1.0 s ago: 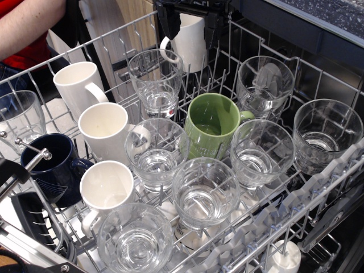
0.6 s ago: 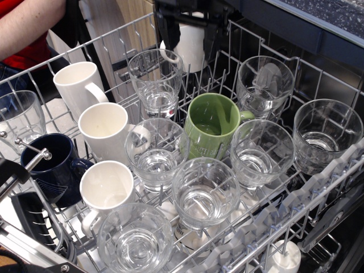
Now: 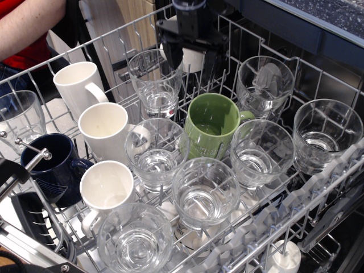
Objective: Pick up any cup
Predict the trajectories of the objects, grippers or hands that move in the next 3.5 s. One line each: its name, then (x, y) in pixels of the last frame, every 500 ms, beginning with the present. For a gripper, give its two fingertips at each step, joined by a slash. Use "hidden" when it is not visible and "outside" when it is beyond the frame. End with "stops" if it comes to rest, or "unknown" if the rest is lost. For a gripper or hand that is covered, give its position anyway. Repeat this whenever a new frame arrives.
green mug: (211, 129) (211, 129) (211, 129) (210, 129) (207, 129) (204, 129) (209, 106) (216, 84)
white mug: (107, 195) (107, 195) (107, 195) (107, 195) (107, 195) (107, 195) (98, 200) (89, 204)
black robot gripper: (173, 69)/(208, 79) (172, 89)/(206, 100) (172, 100)/(203, 114) (174, 112)/(203, 125) (174, 116)/(195, 123) (173, 119)/(186, 121) (177, 96)/(189, 96) (181, 73)/(193, 72)

